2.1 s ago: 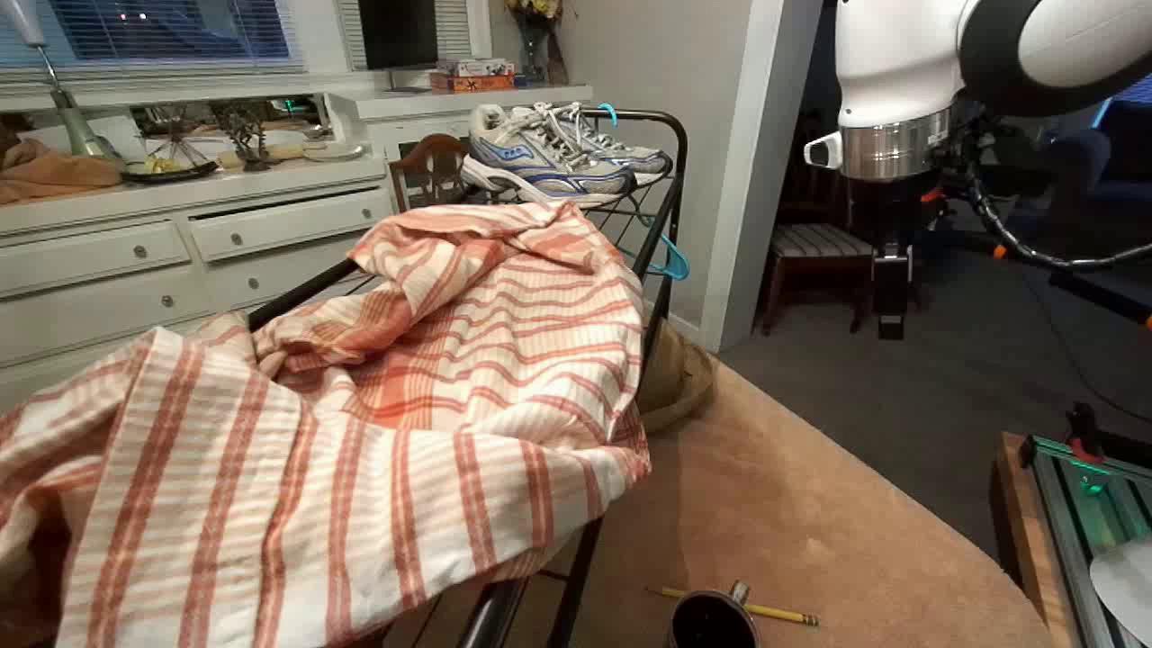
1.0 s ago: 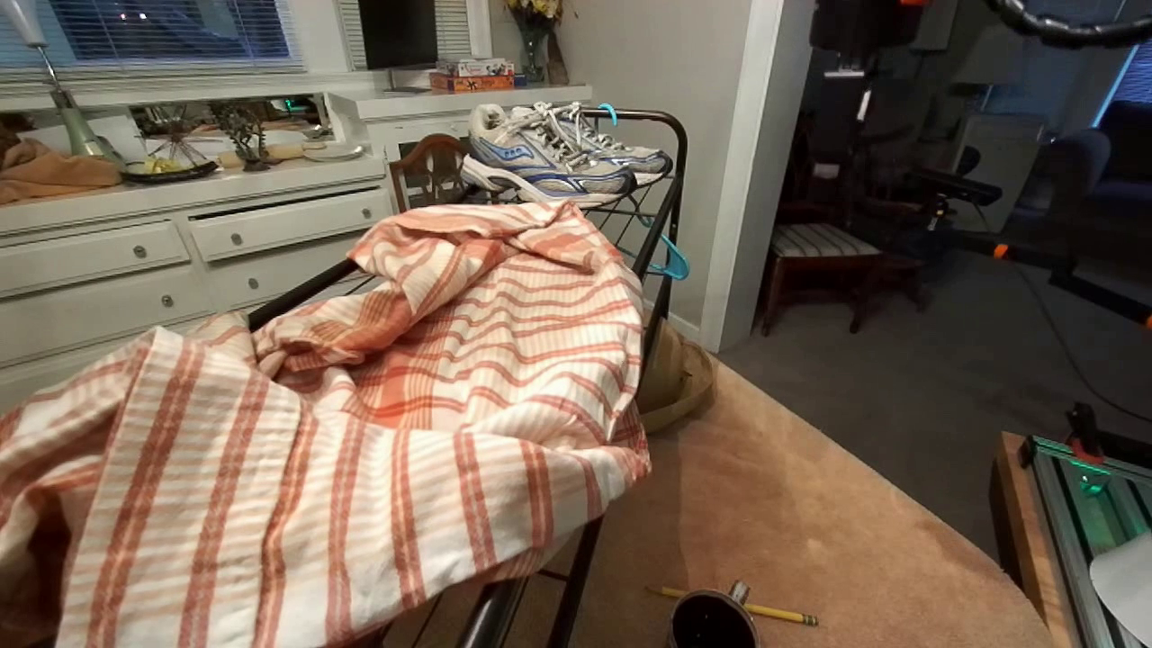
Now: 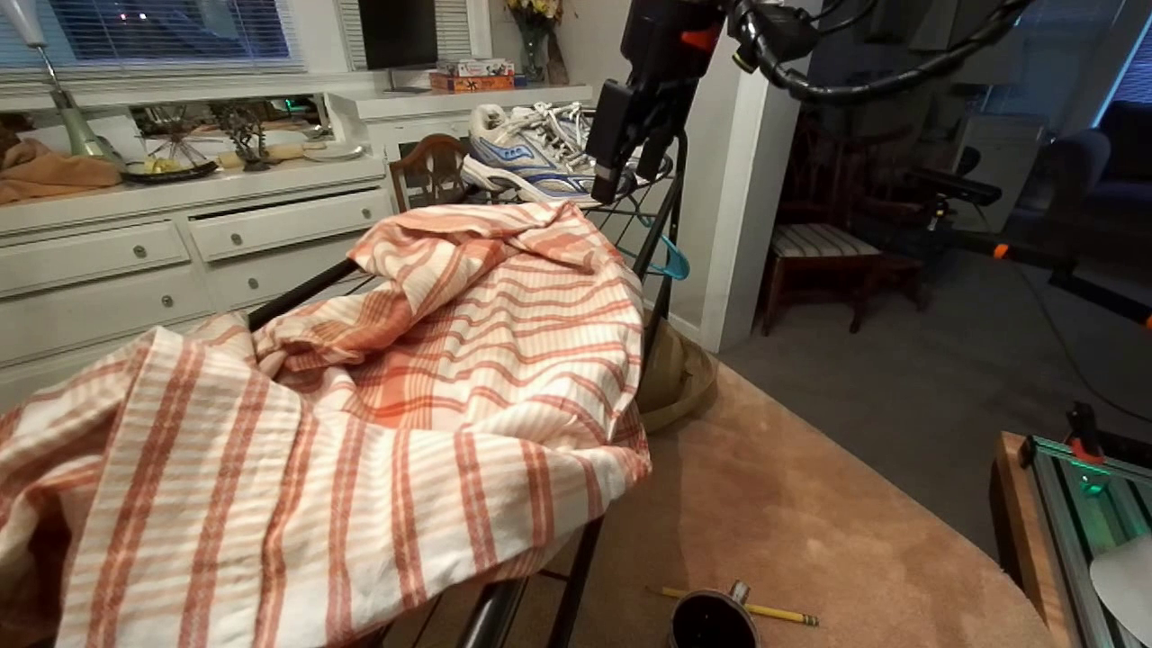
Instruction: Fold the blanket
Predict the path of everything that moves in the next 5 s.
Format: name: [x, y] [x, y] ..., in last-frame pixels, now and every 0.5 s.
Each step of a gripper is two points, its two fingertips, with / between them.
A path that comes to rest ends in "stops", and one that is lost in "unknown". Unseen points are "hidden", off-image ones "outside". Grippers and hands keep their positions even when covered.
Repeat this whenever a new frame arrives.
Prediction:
gripper: [643, 178]/[603, 201] [624, 172]/[583, 191] [603, 199]/[561, 218] [592, 214]/[549, 230] [573, 224]/[541, 235] [541, 221]/[534, 223] [524, 203]/[523, 203] [559, 194]/[537, 203] [588, 202]/[549, 222] [589, 214]/[550, 233] [580, 226]/[550, 239]

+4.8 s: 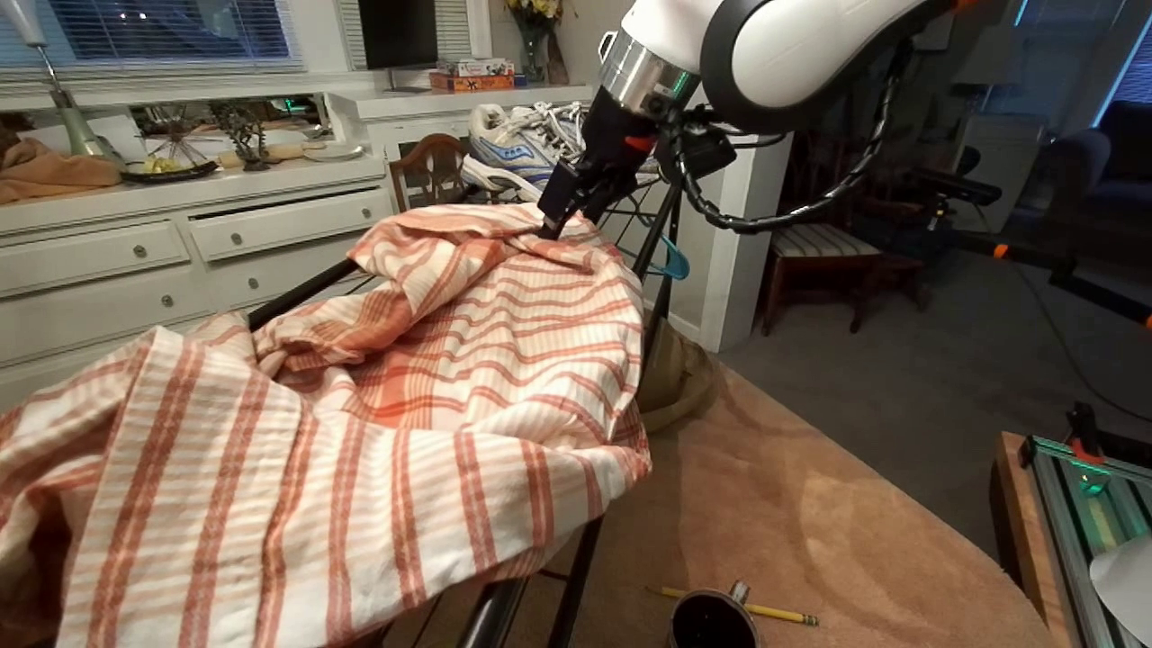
red and white striped blanket: [335, 439] [335, 439] [335, 439] [335, 439] [340, 421] [346, 397] [352, 374] [349, 375] [336, 399] [331, 430] [335, 451]
gripper: [585, 224]/[547, 242] [569, 225]/[546, 233] [553, 227]/[536, 232] [554, 231]/[542, 236] [545, 227]/[544, 227] [482, 105]/[480, 105] outside outside [358, 122]/[360, 123] [318, 446]/[321, 455] [342, 578]/[346, 589]

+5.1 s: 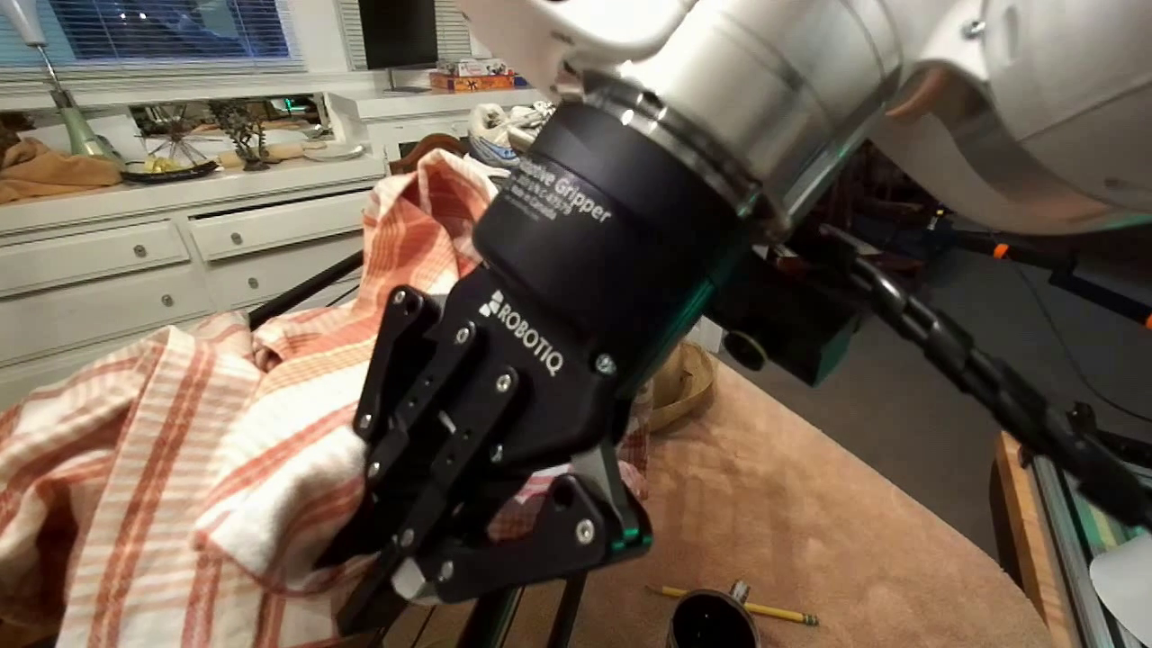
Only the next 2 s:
gripper: [347, 575]/[362, 610] [313, 296]/[367, 439] [490, 84]/[524, 177] outside/[686, 41] outside

